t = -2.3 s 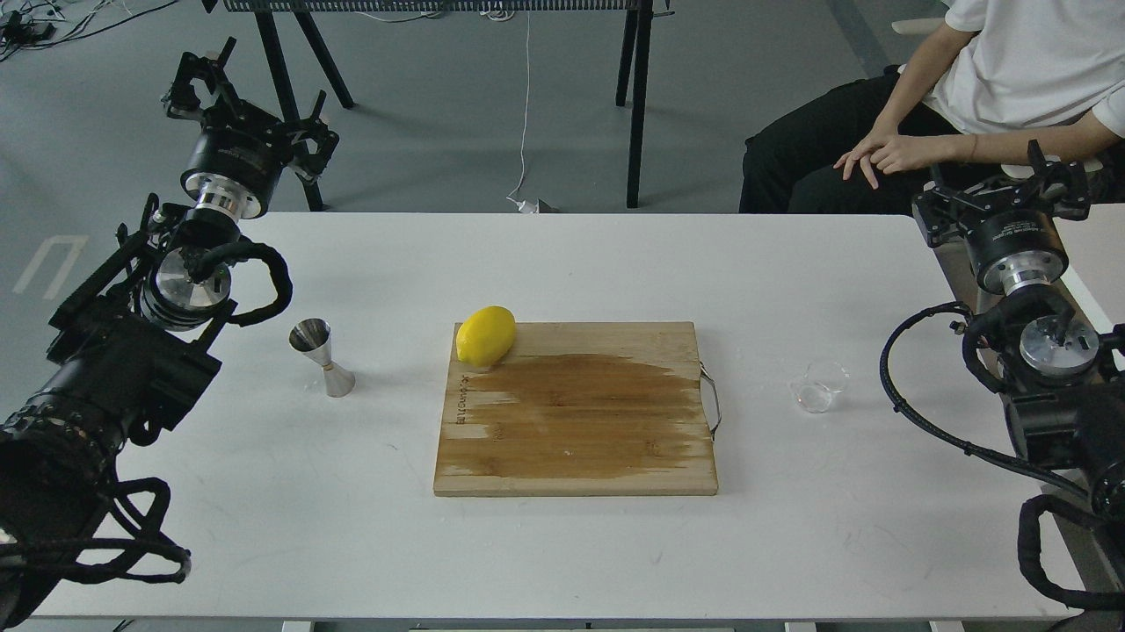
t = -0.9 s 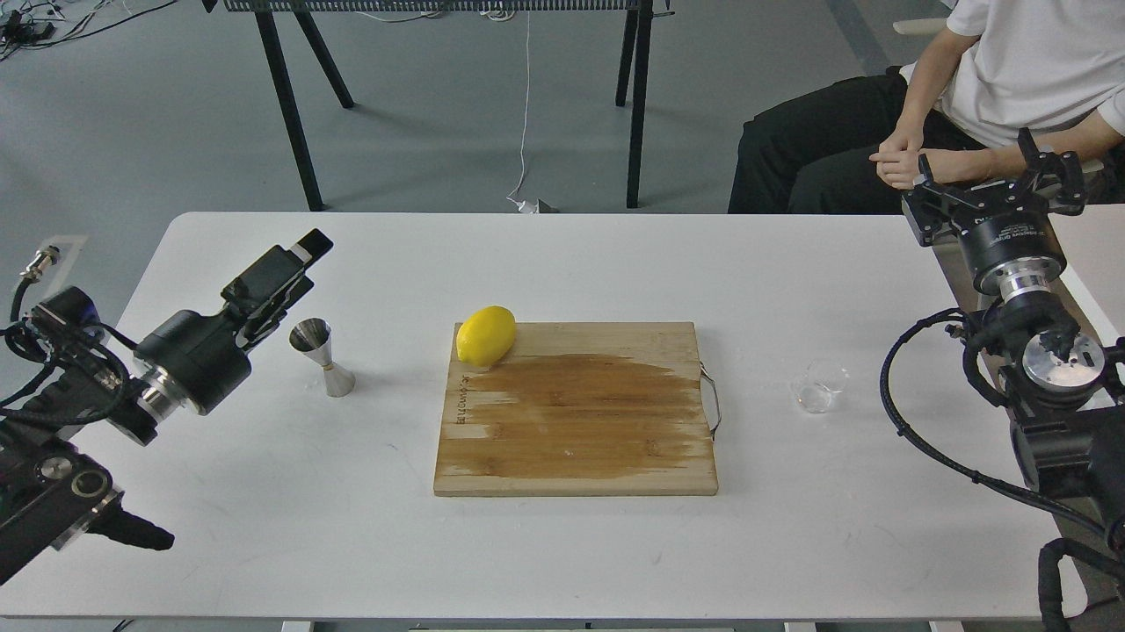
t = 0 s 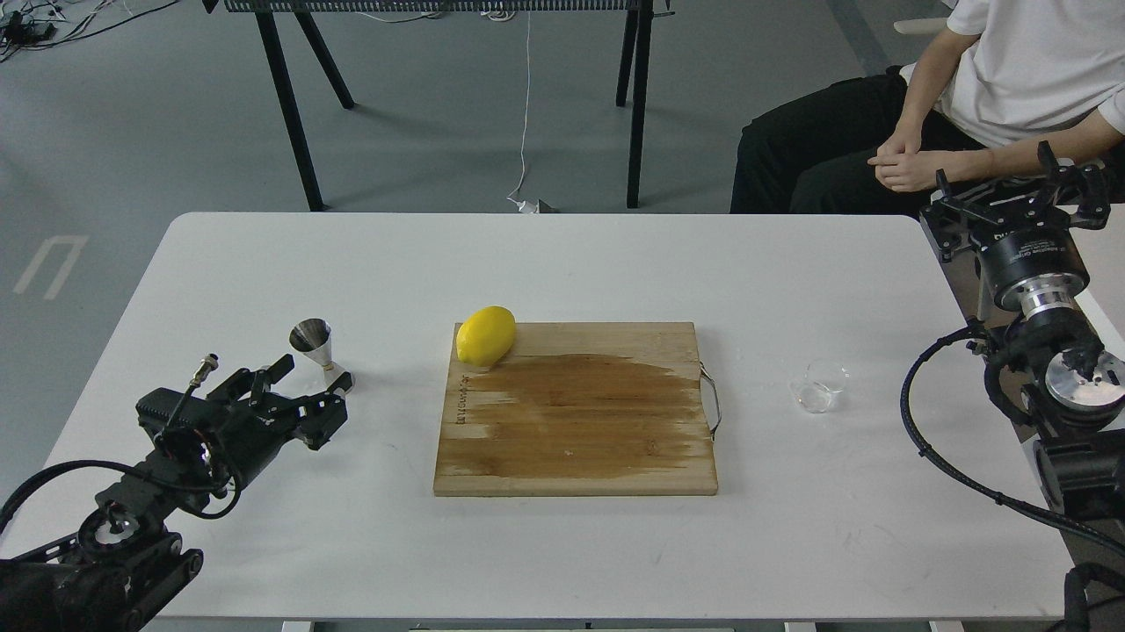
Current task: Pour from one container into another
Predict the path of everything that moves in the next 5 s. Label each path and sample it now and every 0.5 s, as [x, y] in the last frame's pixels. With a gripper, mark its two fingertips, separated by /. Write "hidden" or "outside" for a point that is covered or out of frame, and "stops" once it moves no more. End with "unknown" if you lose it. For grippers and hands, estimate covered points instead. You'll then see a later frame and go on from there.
steel jigger: [323, 358] [323, 358] [338, 308] [465, 317] [604, 354] [600, 360] [596, 365] [595, 376] stops
robot's left gripper: [347, 379]/[299, 363] [343, 354]/[334, 351] [354, 330]/[348, 328] [494, 243]/[490, 239] [622, 360]/[618, 357] [601, 375]/[594, 369] [617, 376]/[598, 361] [623, 380]/[595, 357] [624, 391]/[582, 355] [604, 415]/[562, 375] [520, 401]/[478, 364]
robot's right gripper: [1041, 147]/[946, 172] [1054, 149]/[958, 174] [1057, 149]/[960, 174] [1080, 154]/[981, 180] [1100, 158]/[999, 184] [1100, 163]/[999, 189] [1101, 164]/[1000, 190] [1104, 163]/[1003, 188] [1120, 157]/[1017, 184] [1119, 158]/[1016, 185] outside/[1068, 179]

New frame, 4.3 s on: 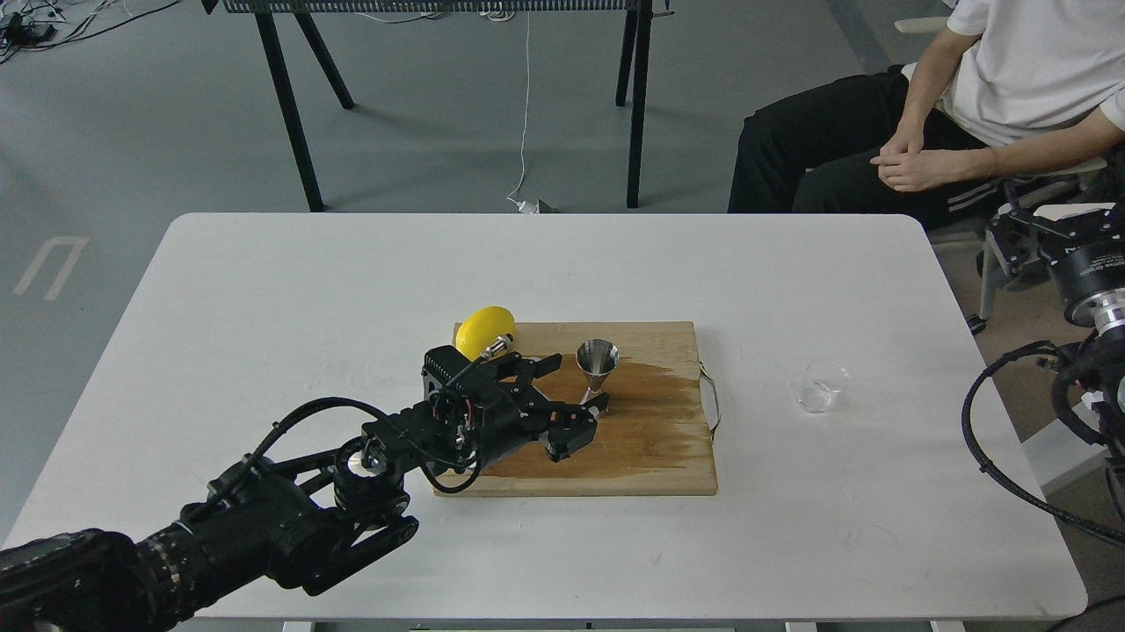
small clear glass cup: [819, 388] [819, 388] [819, 388] [819, 388] [819, 388] [819, 388] [819, 388] [819, 388] [819, 388] [803, 365] [773, 328]
robot's left gripper: [607, 404]/[564, 366] [551, 432]/[511, 384] [397, 191]/[383, 226] [248, 88]/[311, 152] [205, 76]/[282, 131] [203, 70]/[283, 123] [200, 65]/[281, 119] [200, 64]/[281, 118] [194, 59]/[276, 113] [189, 56]/[271, 110] [159, 42]/[246, 96]
robot's right gripper: [1120, 158]/[1017, 184] outside/[1055, 181] outside/[1089, 196] [1123, 233]/[1019, 255] [1001, 356]/[916, 368] [921, 388]/[849, 407] [878, 391]/[811, 405] [850, 384]/[797, 395] [835, 378]/[794, 385] [826, 379]/[800, 383] [808, 360]/[788, 364]

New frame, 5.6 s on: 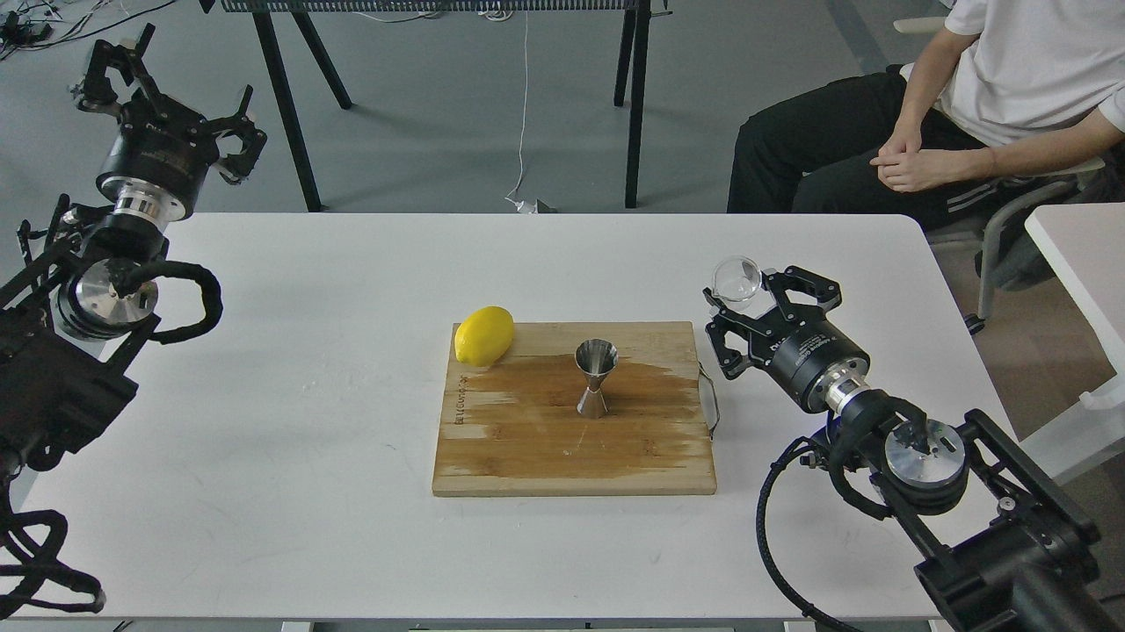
small clear glass cup: [738, 284] [644, 297] [619, 304] [608, 316] [606, 320] [609, 321] [611, 319] [611, 318] [609, 325] stops
robot's left gripper: [150, 31]/[240, 87] [127, 26]/[219, 83] [124, 25]/[216, 82] [108, 22]/[202, 80] [107, 20]/[201, 78] [105, 20]/[199, 78] [103, 20]/[197, 78] [103, 20]/[197, 78] [101, 20]/[196, 79] [102, 21]/[197, 79] [93, 17]/[189, 76]
robot's right gripper: [730, 270]/[712, 283] [635, 275]/[623, 293] [629, 275]/[621, 295] [608, 294]/[604, 313] [613, 290]/[611, 309] [623, 280]/[621, 299] [611, 282]/[612, 300] [608, 281]/[611, 298] [604, 290]/[610, 305] [596, 309]/[604, 322] [592, 305]/[601, 315]

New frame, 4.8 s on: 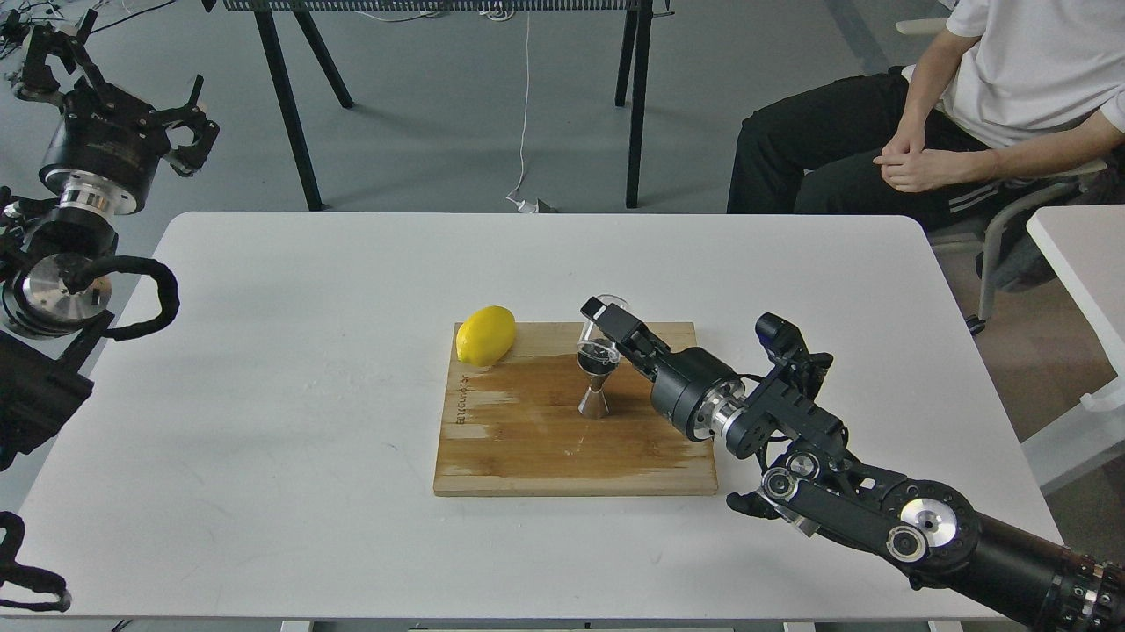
small clear glass cup: [603, 327] [599, 313] [601, 311] [659, 286] [751, 290] [796, 368] [807, 379] [819, 390] [833, 376] [837, 381] [842, 388]
robot's right gripper: [592, 308]/[601, 319] [584, 296]/[595, 305] [584, 293]/[595, 299] [662, 256]/[661, 274] [755, 276]/[739, 290] [795, 365]/[778, 371] [791, 391]/[768, 397] [813, 394]/[789, 401] [839, 370]/[811, 378] [851, 374]/[809, 386] [850, 381]/[817, 390]

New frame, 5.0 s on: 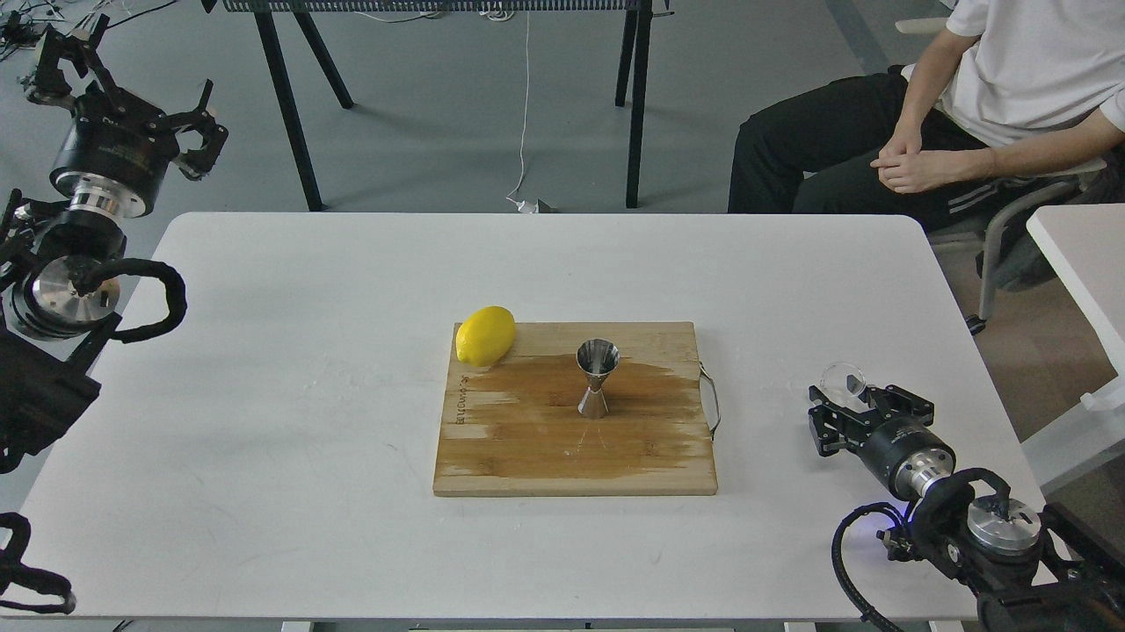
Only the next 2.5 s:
robot's right gripper: [848, 381]/[818, 389] [872, 383]/[810, 400] [873, 373]/[823, 386] [861, 367]/[821, 377] [873, 371]/[816, 384] [876, 347]/[810, 365]

